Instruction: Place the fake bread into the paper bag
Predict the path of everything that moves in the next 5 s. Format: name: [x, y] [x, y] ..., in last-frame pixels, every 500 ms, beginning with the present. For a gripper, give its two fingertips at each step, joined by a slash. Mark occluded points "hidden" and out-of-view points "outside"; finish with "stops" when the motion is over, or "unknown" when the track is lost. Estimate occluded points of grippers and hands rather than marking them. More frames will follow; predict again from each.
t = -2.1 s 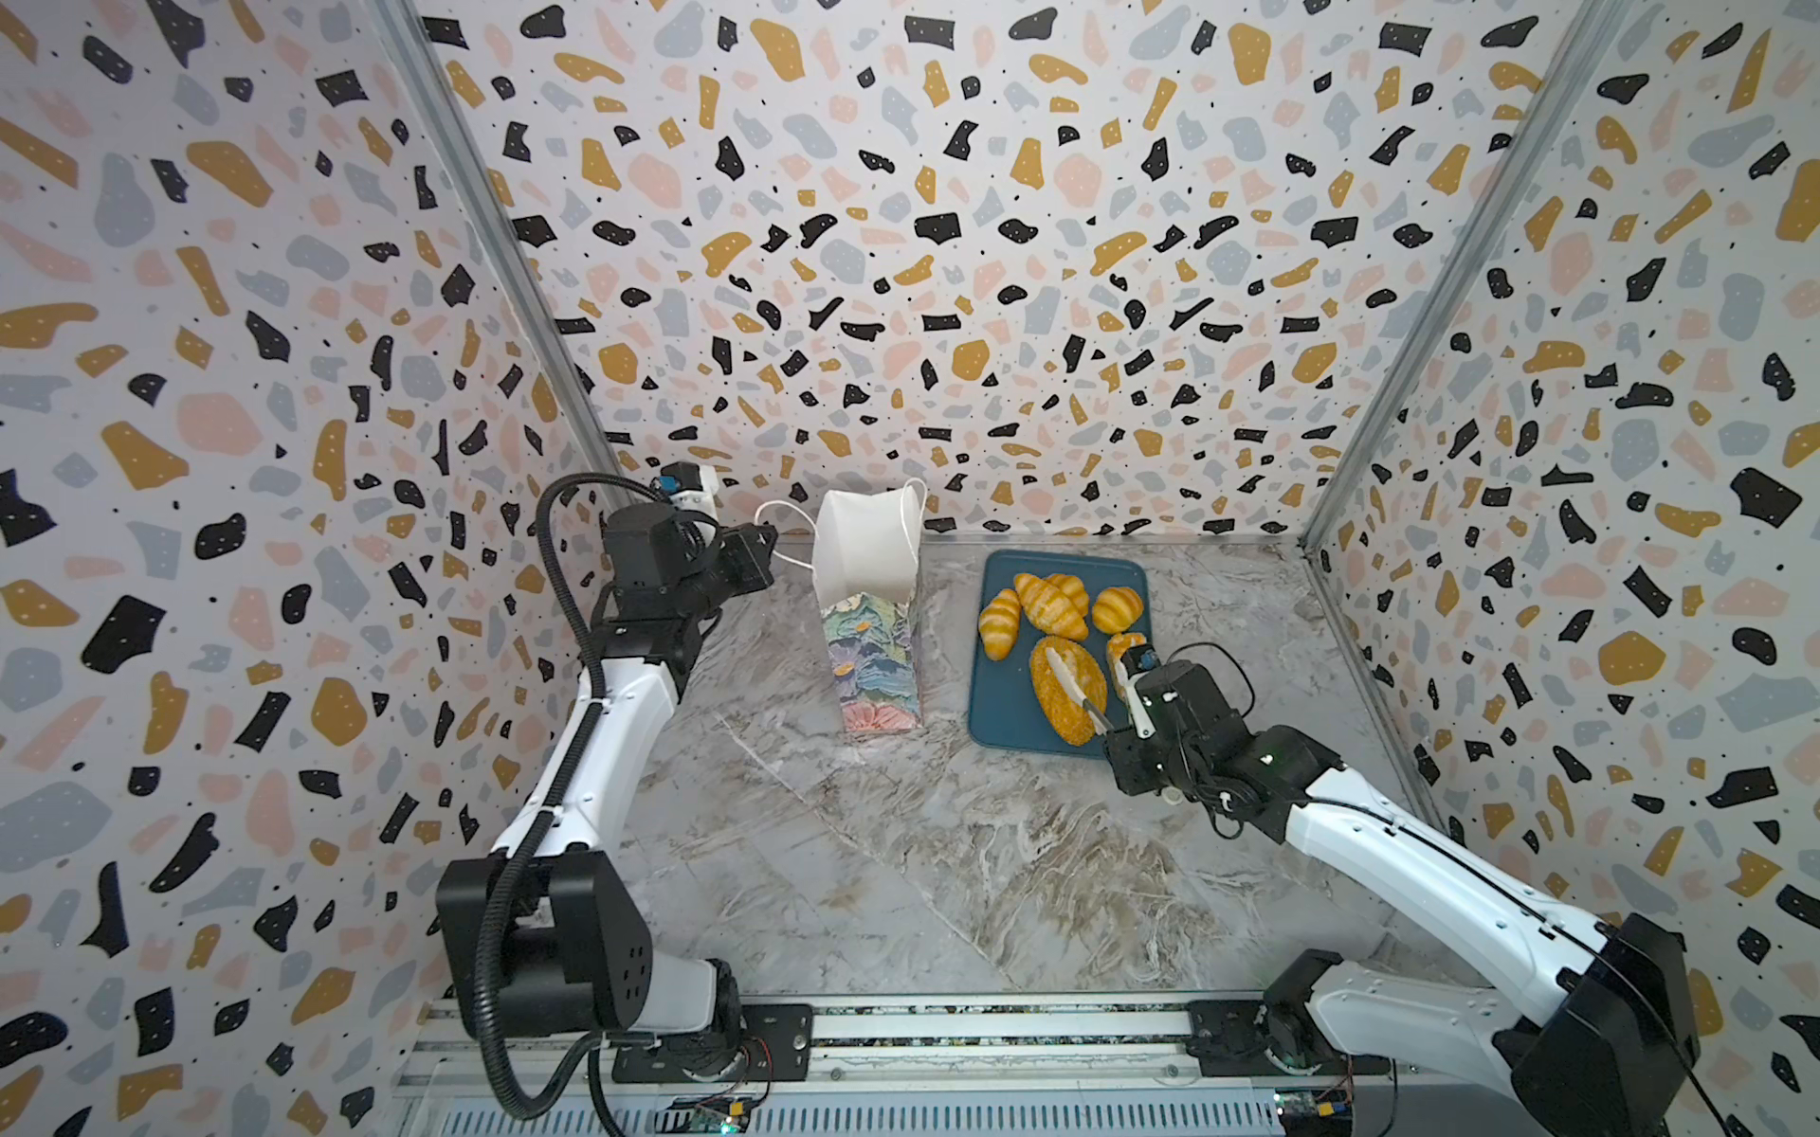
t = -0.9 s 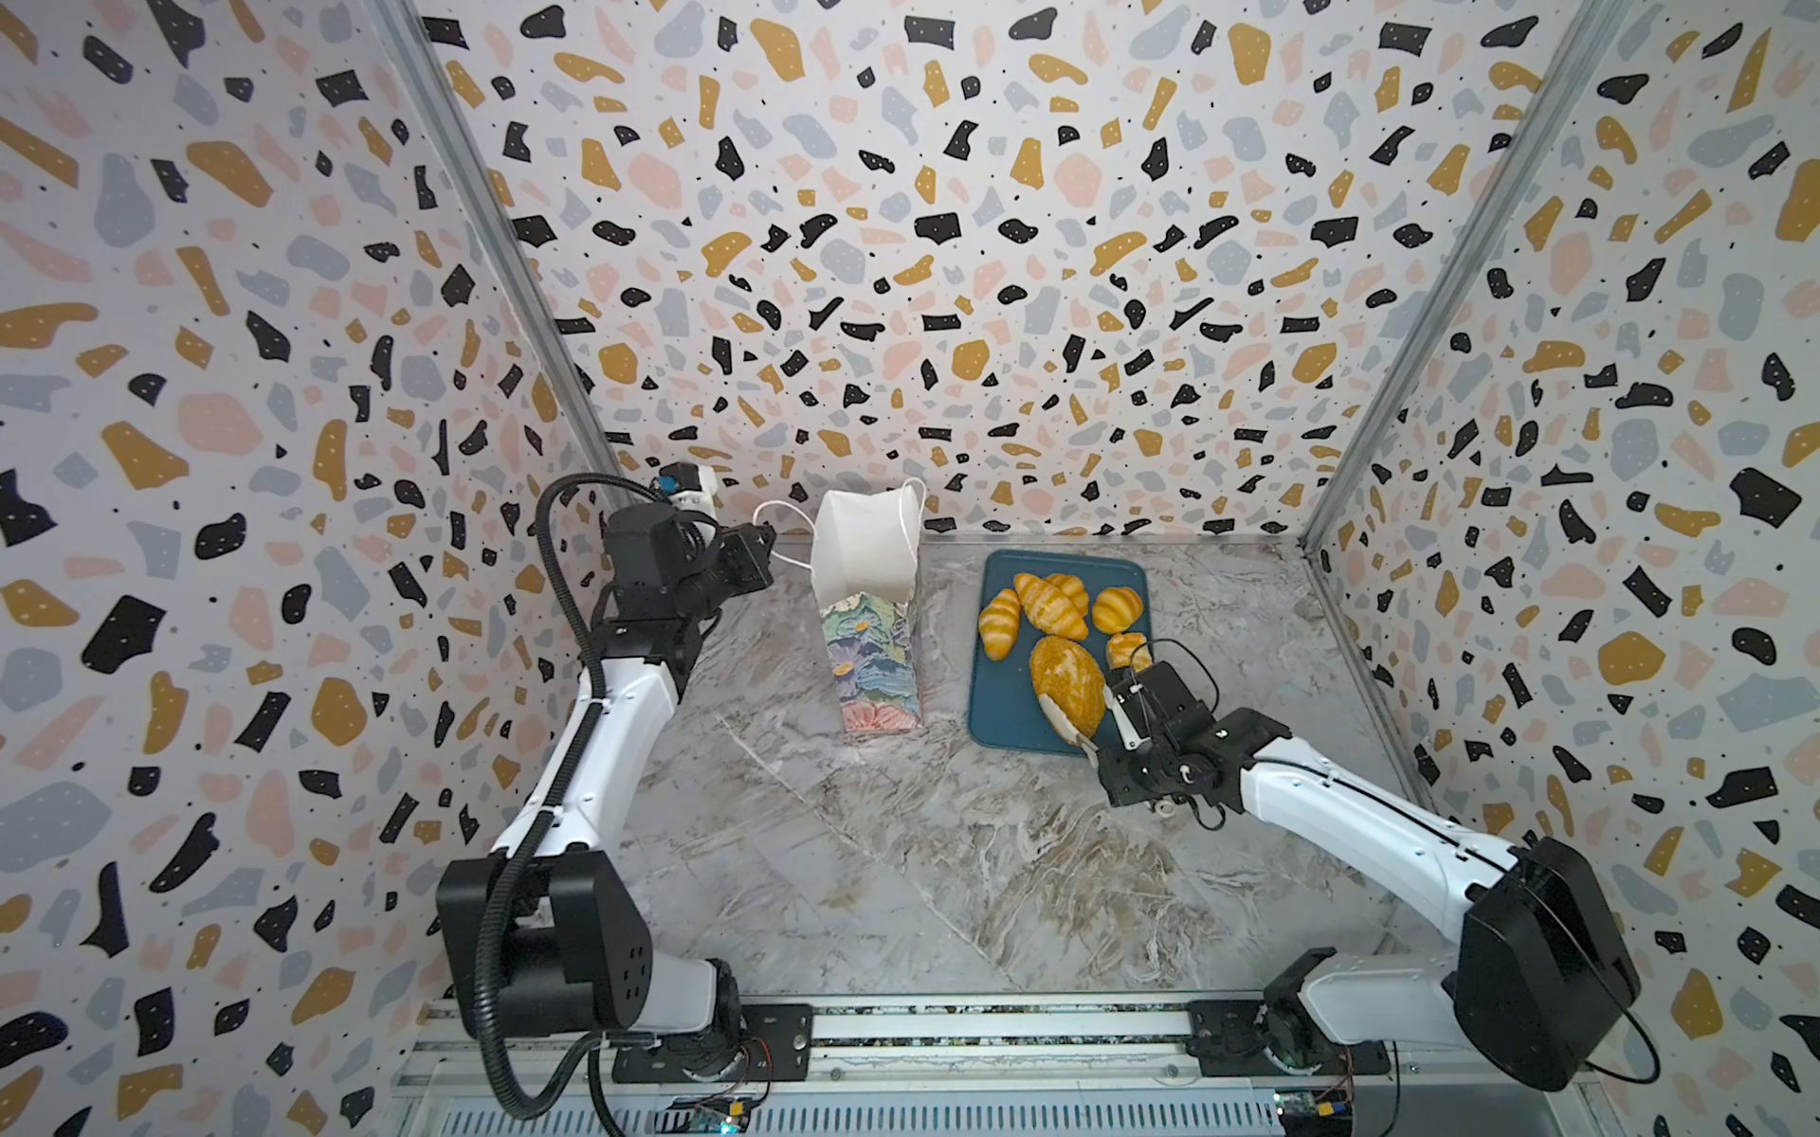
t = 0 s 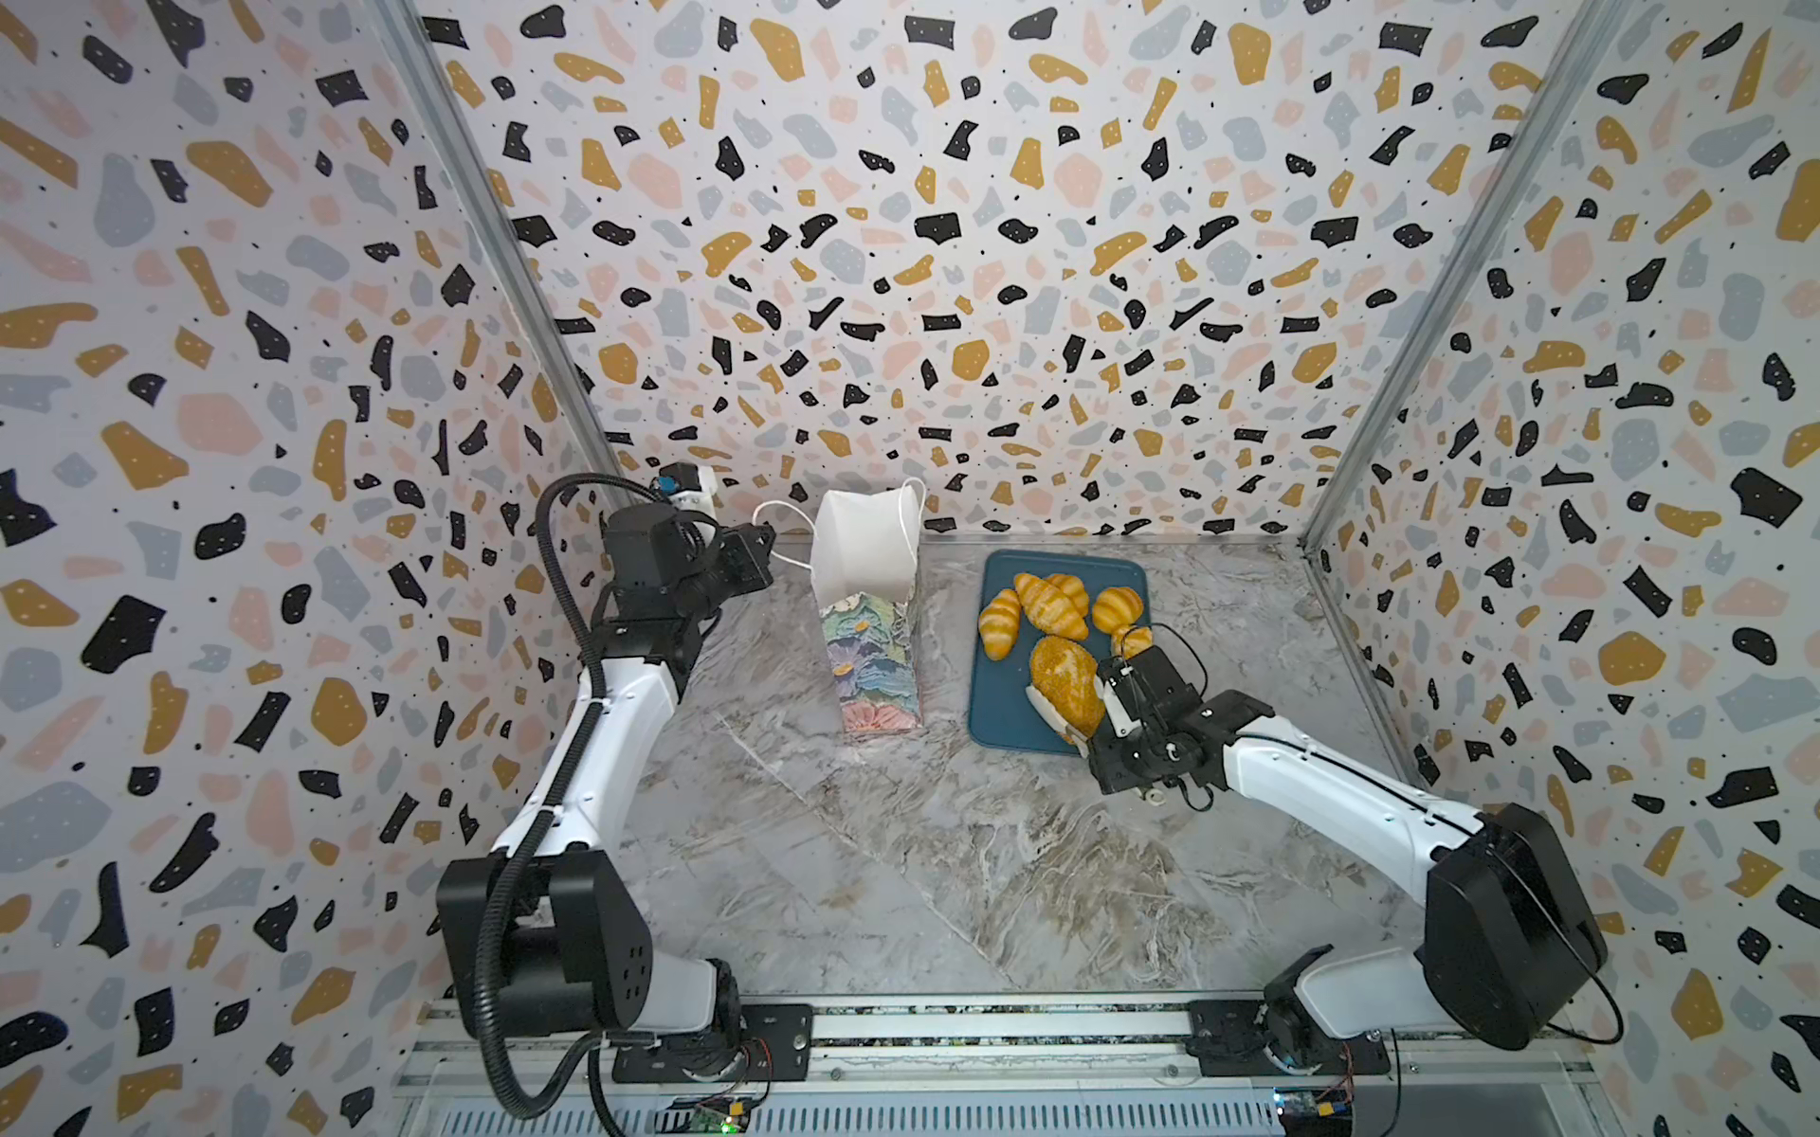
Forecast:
oval bread loaf: [1069, 688] [1069, 688] [1069, 688] [1069, 688] [1069, 688] [1066, 687] [1067, 673] [1073, 655] [1082, 635] [1089, 605] [1087, 576]
robot's right gripper: [1094, 767]/[1136, 756] [1088, 752]/[1130, 740] [1085, 760]/[1122, 750] [1083, 765]/[1121, 754] [1085, 754]/[1123, 741] [1087, 754]/[1118, 744] [1091, 745]/[1120, 737] [1096, 740]/[1125, 733] [1104, 723]/[1134, 717] [1106, 704]/[1136, 699] [1104, 683]/[1134, 678]

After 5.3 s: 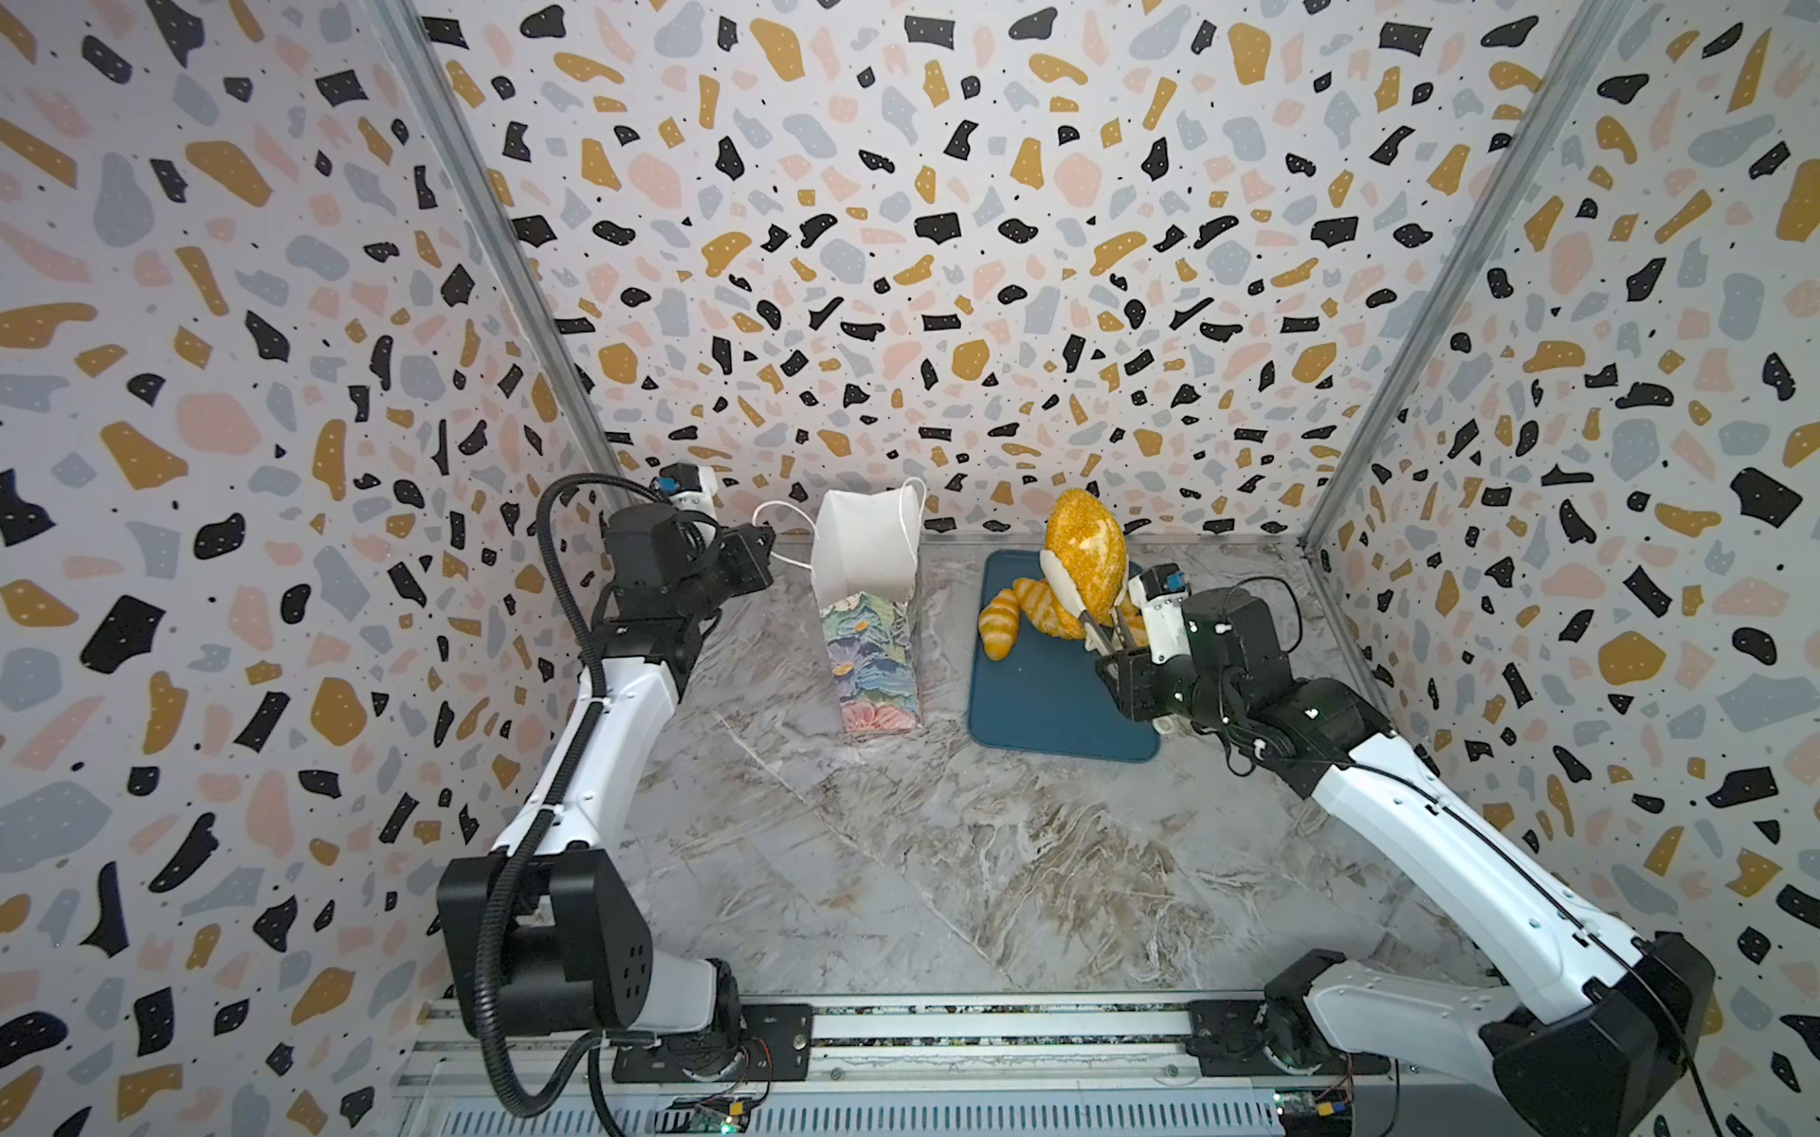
oval bread loaf: [1086, 560] [1049, 520] [1013, 498] [971, 484] [915, 474] [855, 470] [828, 475] [829, 496] [862, 517] [878, 569] [887, 623]
robot's right gripper: [1096, 666]/[1126, 660] [1067, 638]/[1096, 628] [1036, 618]/[1065, 607] [1001, 607]/[1032, 594] [953, 600]/[983, 585] [897, 591]/[926, 573] [871, 583]/[900, 565] [873, 605]/[901, 587] [902, 622]/[930, 605] [915, 616]/[950, 597] [913, 617]/[952, 596]

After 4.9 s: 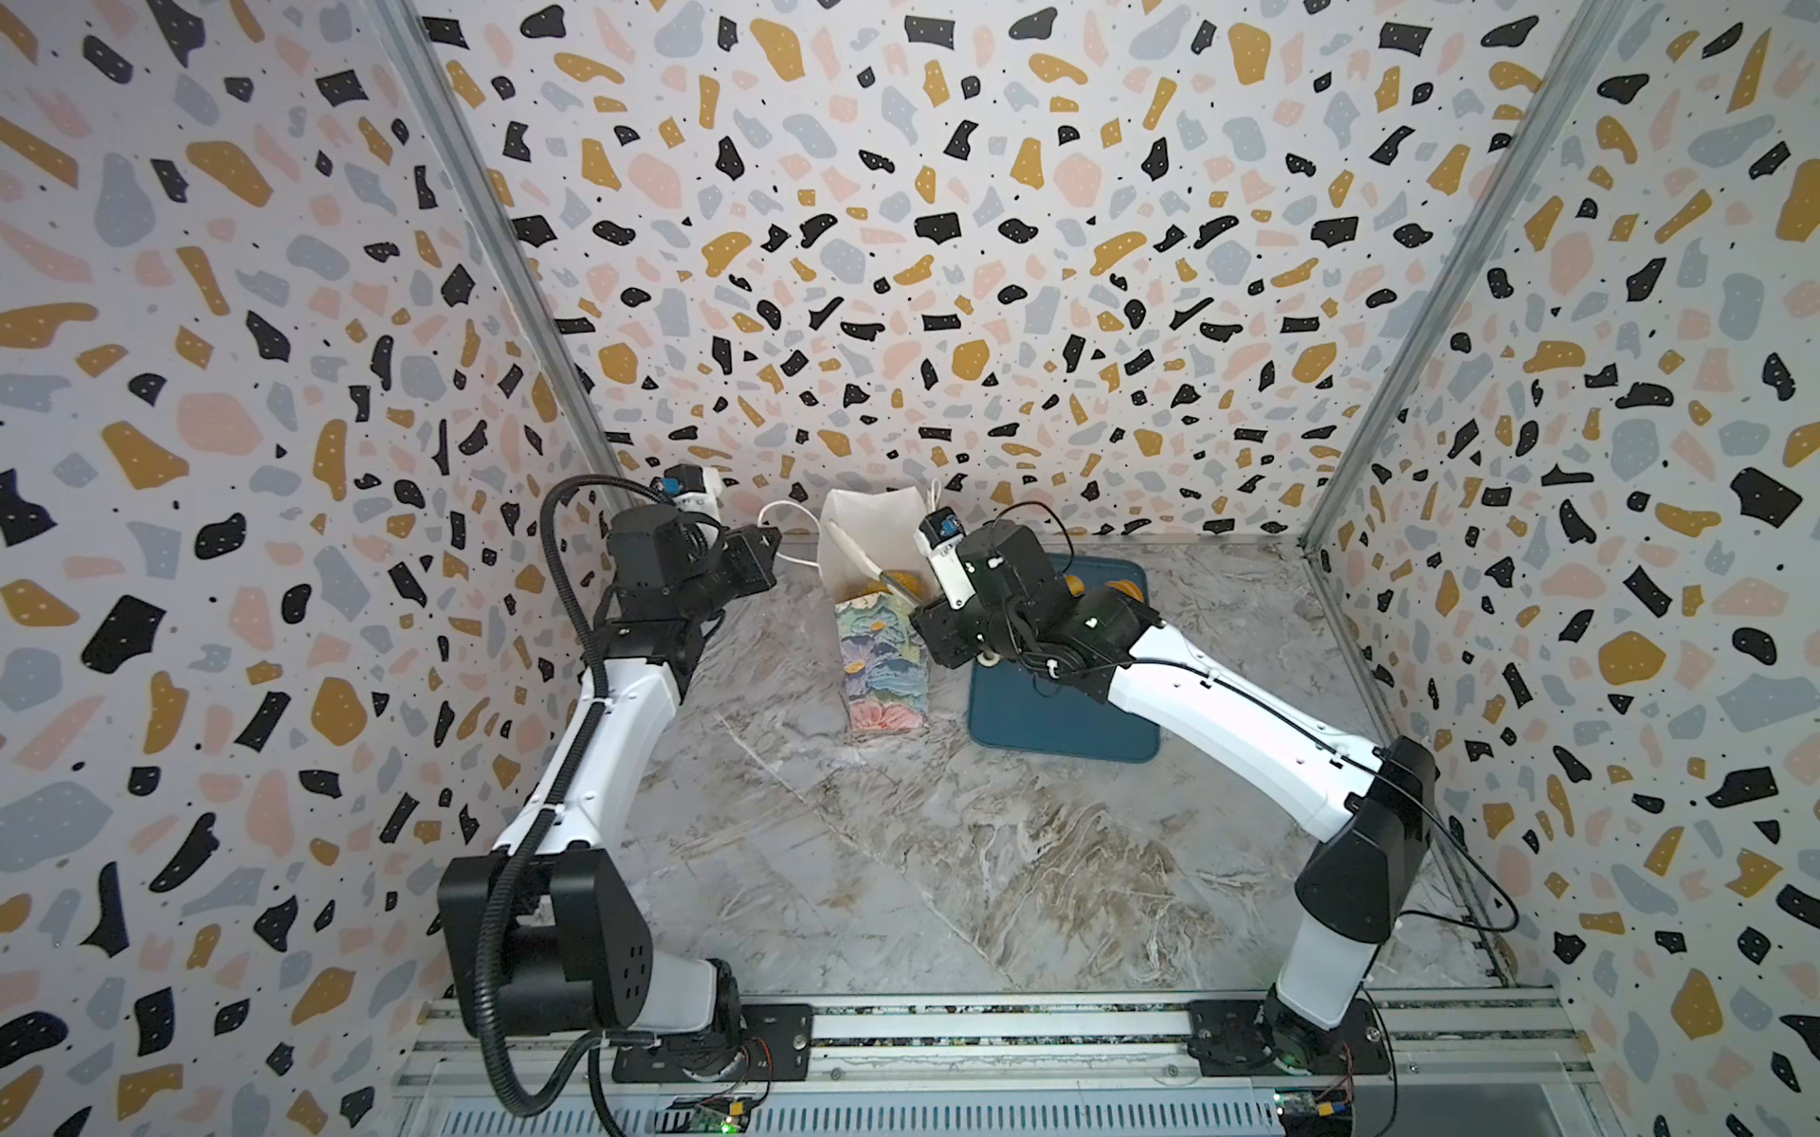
robot's right gripper: [913, 617]/[952, 596] [920, 607]/[960, 585] [951, 605]/[994, 583] [1009, 624]/[1054, 605] [1054, 667]/[1100, 652] [1103, 686]/[1148, 677] [1127, 692]/[1172, 687] [1134, 699]/[1179, 697] [1138, 719]/[1181, 717] [1134, 730]/[1175, 728] [1138, 732]/[1173, 730]

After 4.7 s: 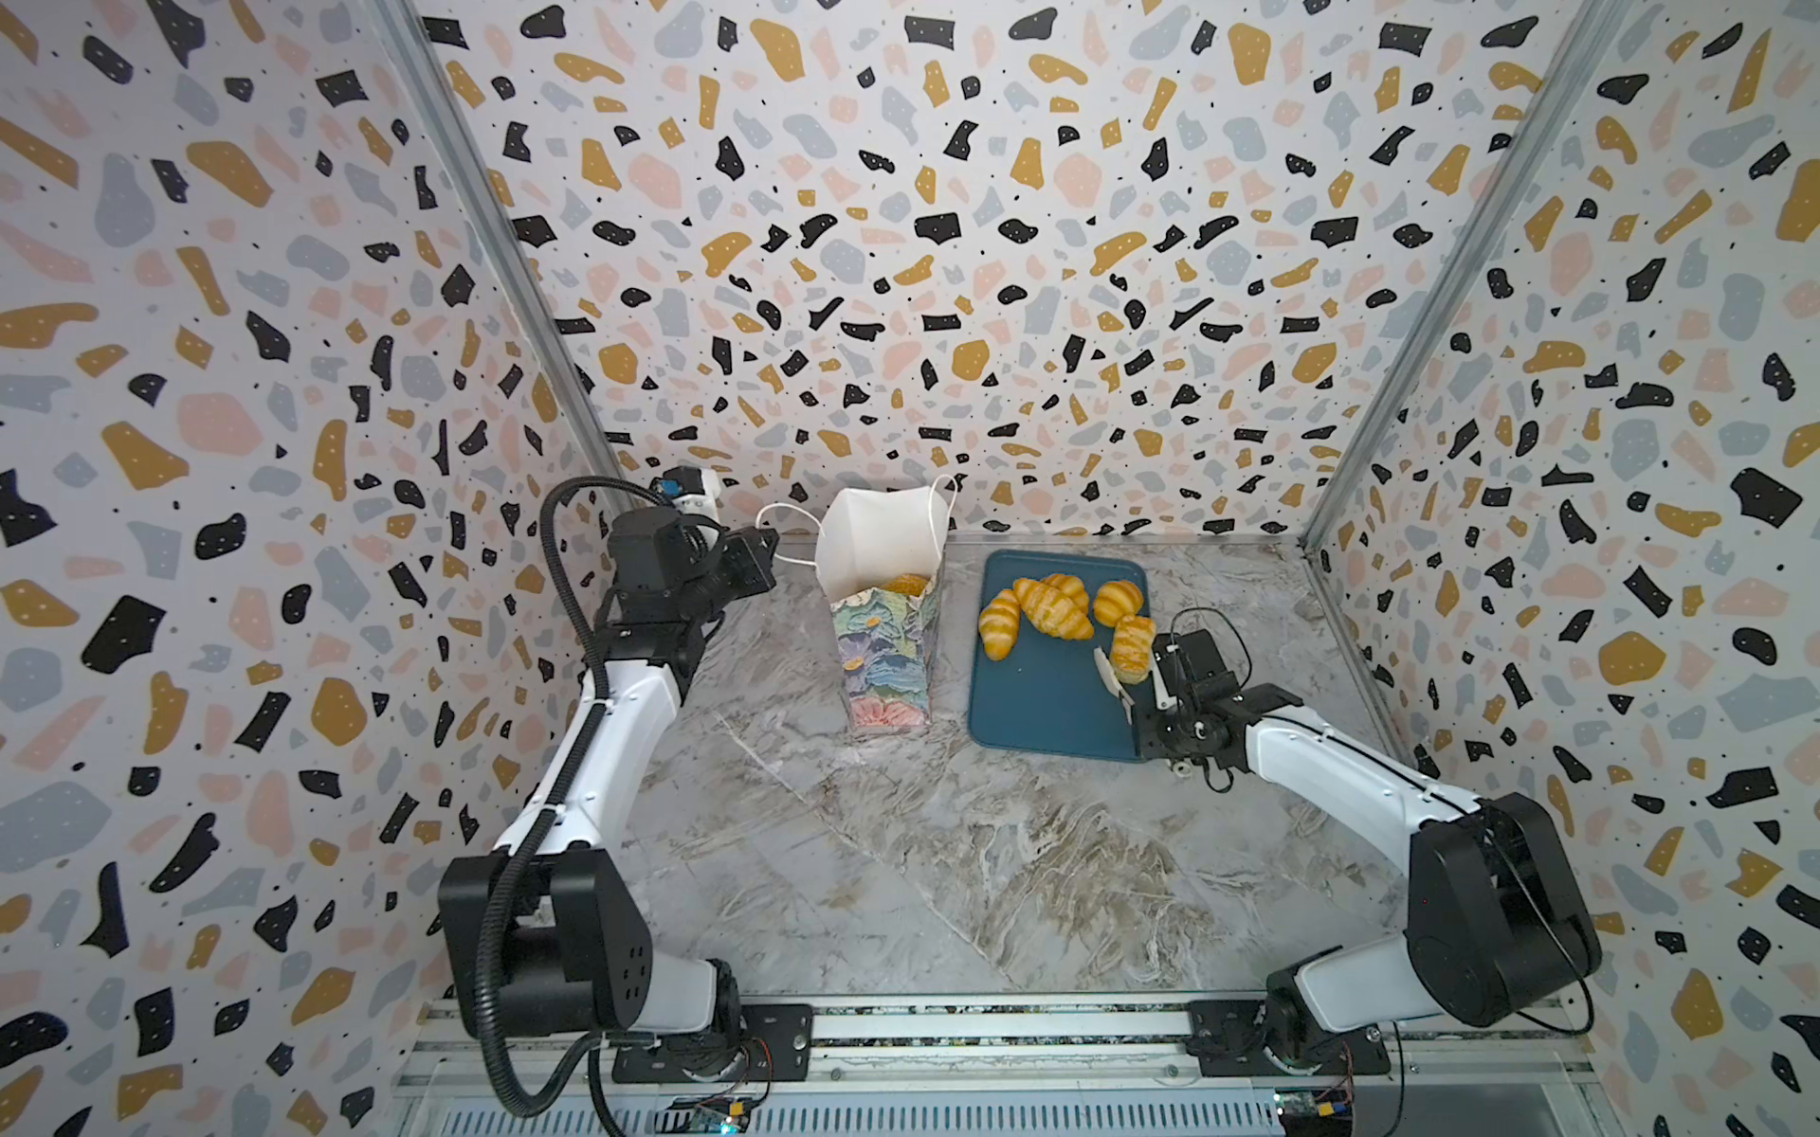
striped bread roll: [1132, 648] [1132, 648] [1138, 640] [1140, 625] [1121, 617] [1102, 611] [1098, 600] [1089, 583] [1038, 551] [1022, 517] [984, 504]
robot's right gripper: [1137, 733]/[1176, 731] [1134, 732]/[1168, 730] [1141, 725]/[1164, 724] [1150, 722]/[1170, 720] [1122, 714]/[1141, 712] [1101, 721]/[1119, 718] [1101, 712]/[1119, 709] [1096, 699]/[1114, 695] [1055, 673]/[1073, 667] [1037, 656]/[1056, 650] [1002, 640]/[1021, 633]

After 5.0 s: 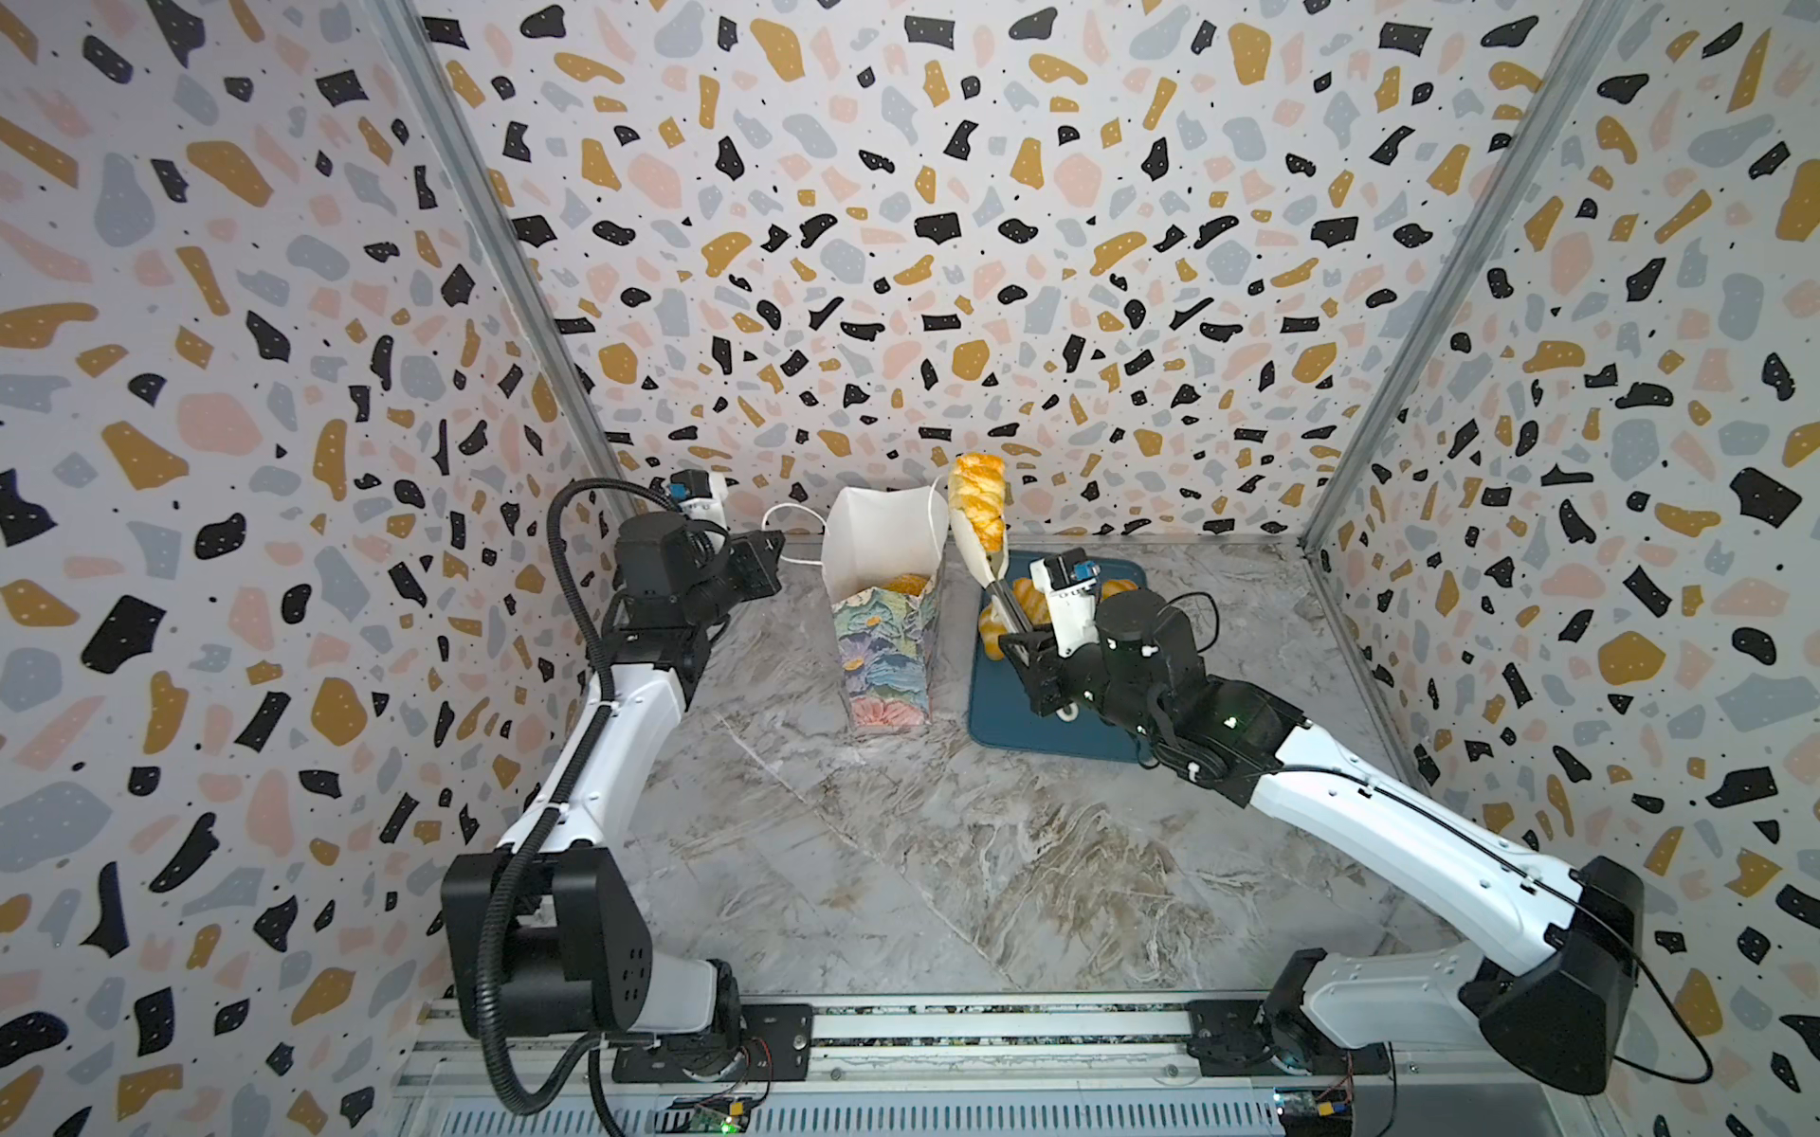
striped bread roll: [981, 503] [930, 502] [887, 520] [882, 517] hidden hidden hidden hidden hidden hidden hidden
robot's right gripper: [1000, 640]/[1018, 633] [958, 639]/[976, 630] [924, 652]/[942, 642] [913, 646]/[934, 635] [916, 643]/[950, 627] [929, 629]/[967, 611] [968, 646]/[1007, 625] [1013, 670]/[1055, 647] [1062, 675]/[1102, 656] [1091, 692]/[1130, 676] [1110, 712]/[1147, 697]

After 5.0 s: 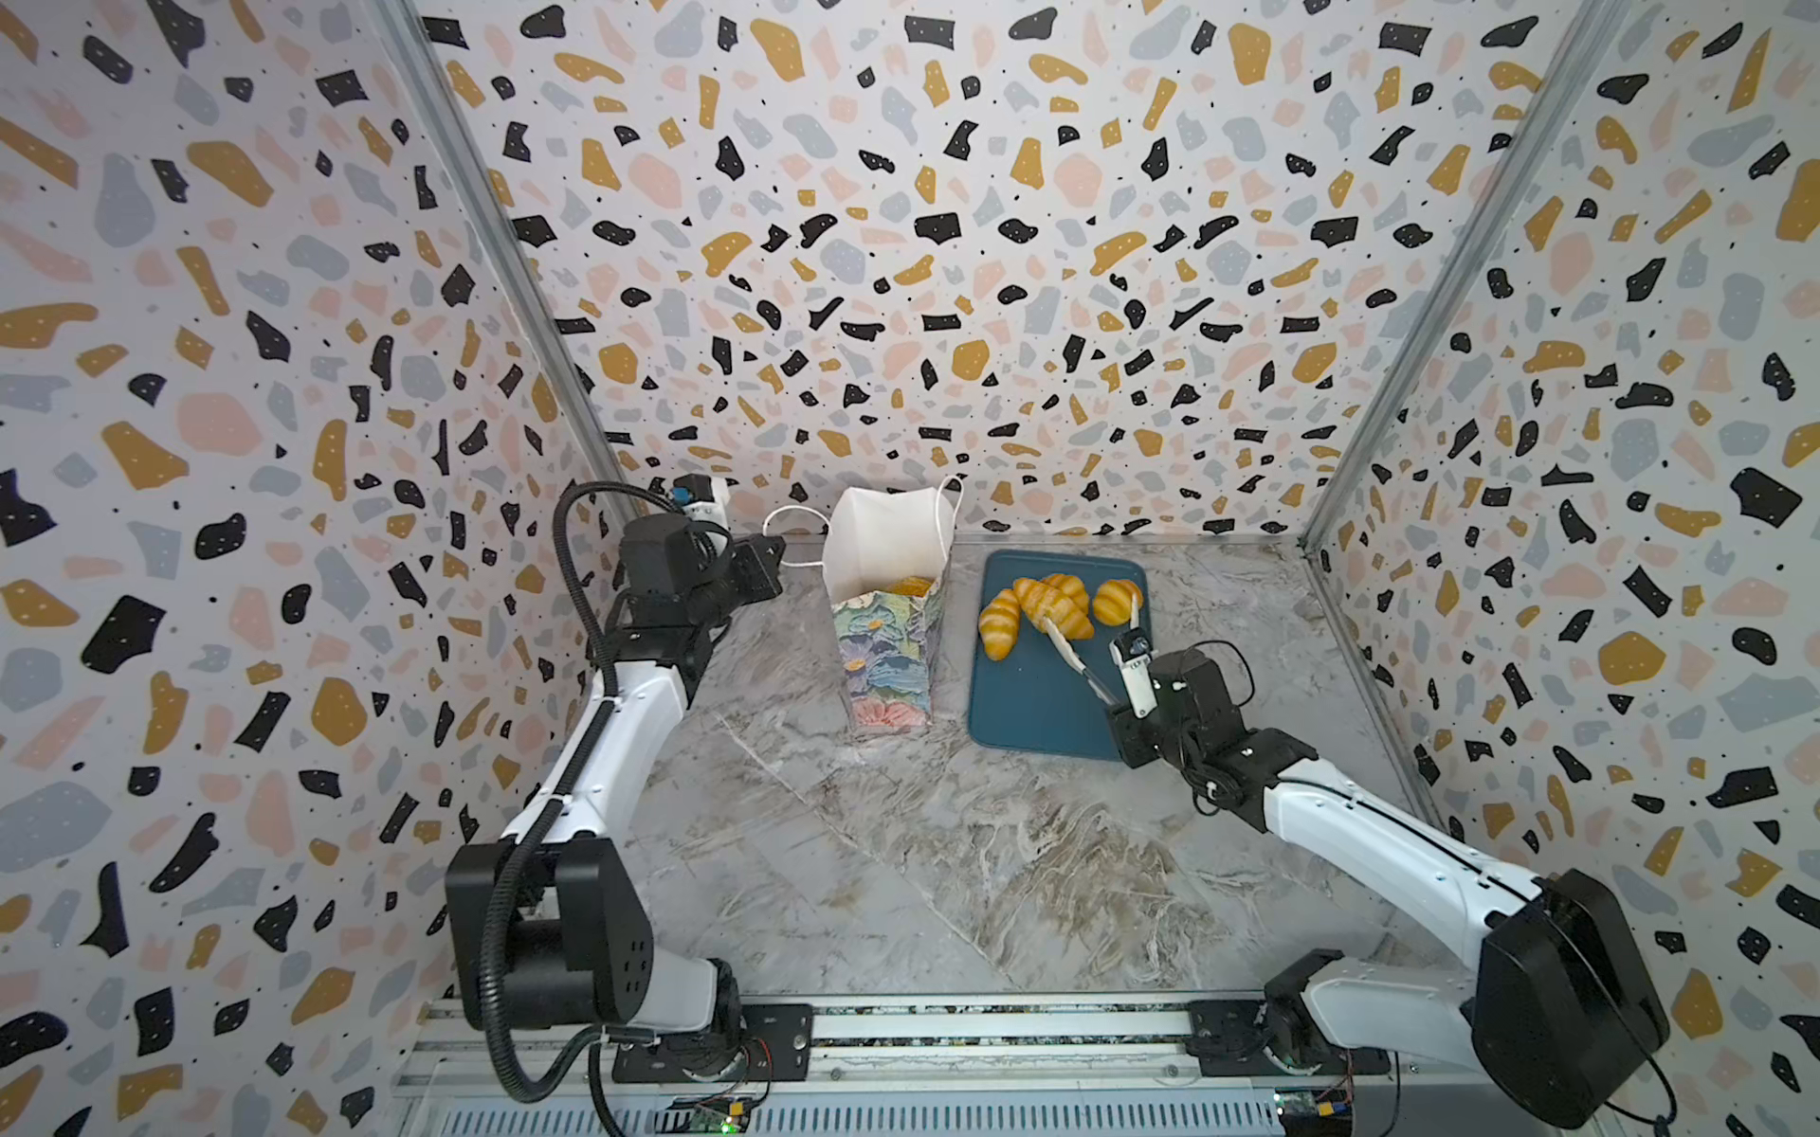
robot's right gripper: [1110, 712]/[1147, 697] [1108, 713]/[1144, 699] [1100, 702]/[1134, 685] [1089, 690]/[1121, 671] [1088, 685]/[1116, 665] [1093, 686]/[1114, 669] [1096, 681]/[1113, 667] [1099, 698]/[1115, 687] [1097, 694]/[1114, 686] [1084, 683]/[1101, 678] [1078, 671]/[1095, 667]

